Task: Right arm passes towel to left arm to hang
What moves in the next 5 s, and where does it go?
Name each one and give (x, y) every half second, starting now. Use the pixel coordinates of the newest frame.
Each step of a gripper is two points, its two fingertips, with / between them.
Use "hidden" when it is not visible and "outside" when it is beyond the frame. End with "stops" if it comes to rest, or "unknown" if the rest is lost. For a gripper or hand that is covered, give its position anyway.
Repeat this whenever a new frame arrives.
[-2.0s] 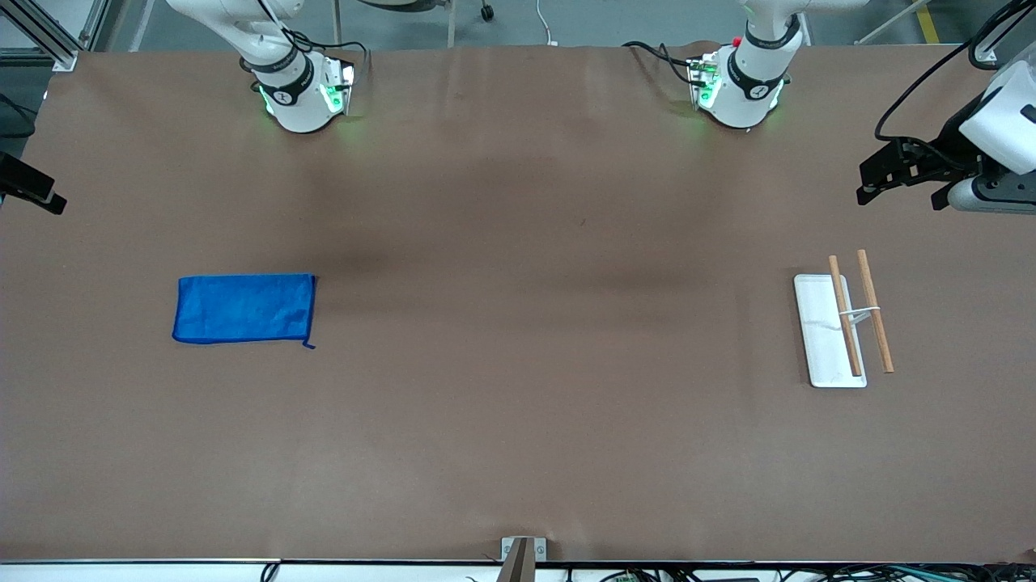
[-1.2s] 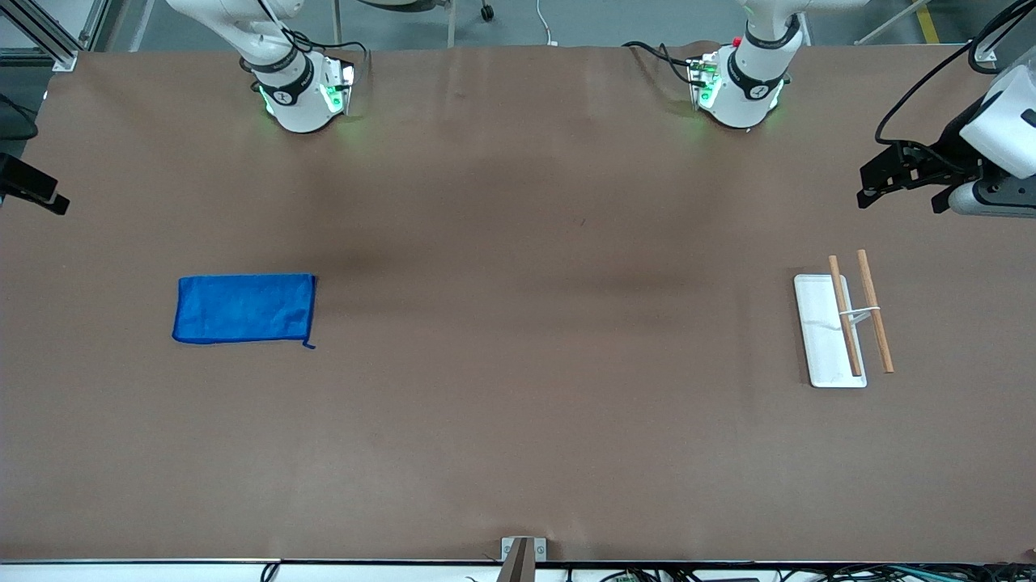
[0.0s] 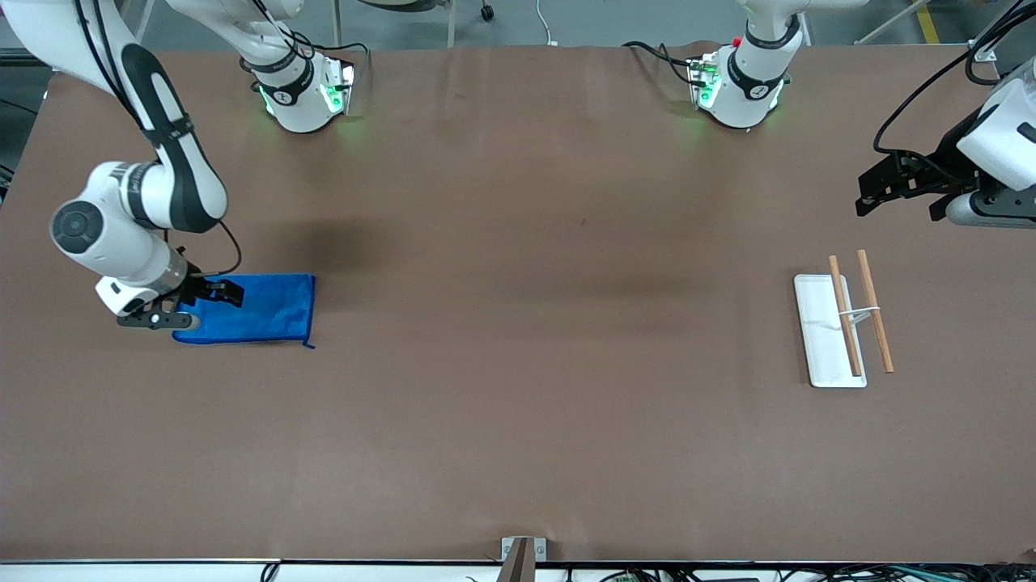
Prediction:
blue towel: (244, 309) (244, 309) (246, 307) (249, 304) (264, 289) (340, 273) (450, 240) (536, 205) (583, 178) (597, 169) (601, 167)
robot's left gripper: (862, 210)/(929, 214) (861, 212)/(929, 217) (861, 214)/(929, 218) (862, 215)/(929, 219) (861, 216)/(929, 220) (859, 219)/(927, 223) (847, 226)/(914, 232) (770, 212)/(821, 226) (664, 172)/(693, 194) (646, 163)/(654, 186) (651, 163)/(645, 187)
robot's right gripper: (192, 302)/(236, 303) (217, 307)/(256, 308) (231, 308)/(249, 308) (238, 300)/(240, 301) (236, 284)/(238, 284) (330, 265)/(332, 265) (452, 244)/(454, 244) (541, 182)/(542, 182) (590, 160)/(591, 160) (607, 154)/(607, 153) (607, 154)/(608, 153)

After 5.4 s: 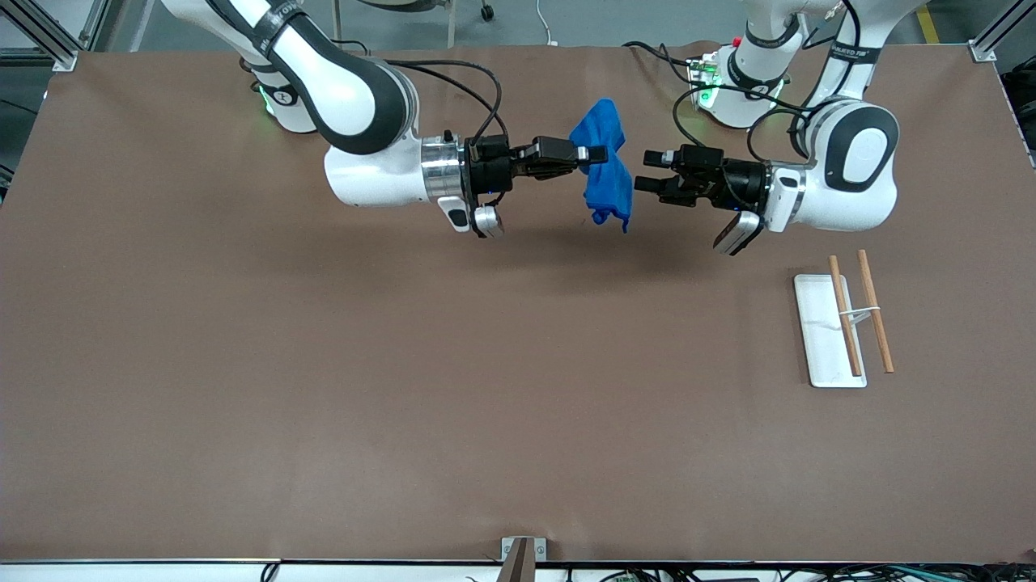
blue towel: (604, 165) (604, 163) (609, 165) (610, 195) (669, 237) (753, 294) (844, 318) (864, 315) (859, 313) (843, 315) (843, 315)
robot's left gripper: (645, 158)/(636, 181) (632, 165)/(624, 183) (629, 177)/(629, 178) (644, 180)/(643, 180) (694, 198)/(695, 199) (790, 256)/(791, 256) (898, 290)/(899, 291) (960, 277)/(962, 278) (968, 275)/(994, 285) (948, 273)/(1001, 284) (890, 221)/(955, 231)
robot's right gripper: (608, 153)/(608, 152) (609, 152)/(609, 151) (609, 152)/(609, 151) (603, 162)/(606, 156) (503, 231)/(522, 218) (355, 282)/(388, 272) (191, 284)/(238, 284) (60, 246)/(121, 252) outside/(44, 206) outside/(44, 208) outside/(50, 210)

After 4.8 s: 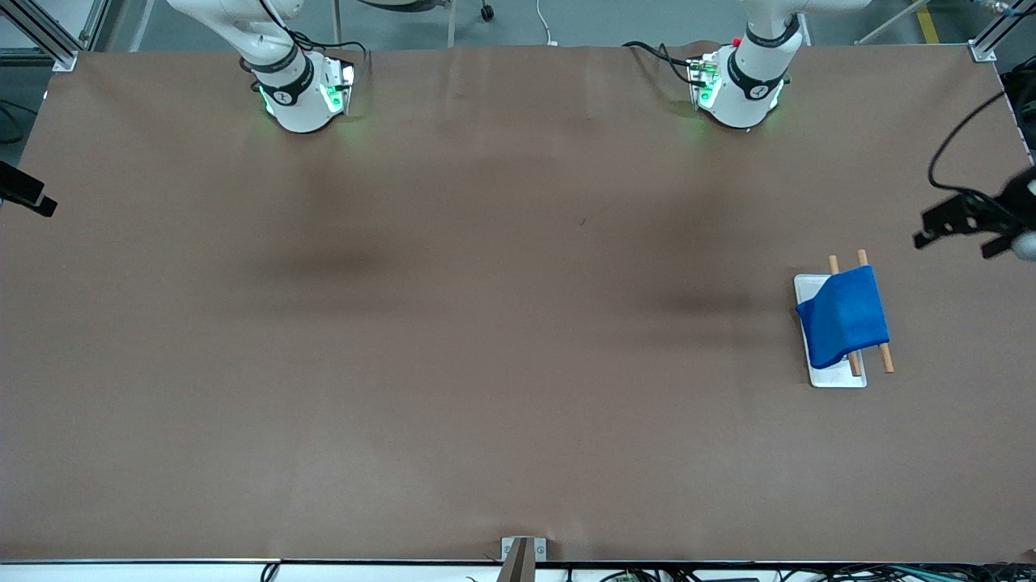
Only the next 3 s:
robot's left gripper: (916, 242)/(978, 251) (901, 185)/(973, 195) (911, 184)/(983, 187) (900, 192)/(973, 195) (898, 192)/(970, 195) (893, 195)/(964, 198) (896, 202)/(966, 205)

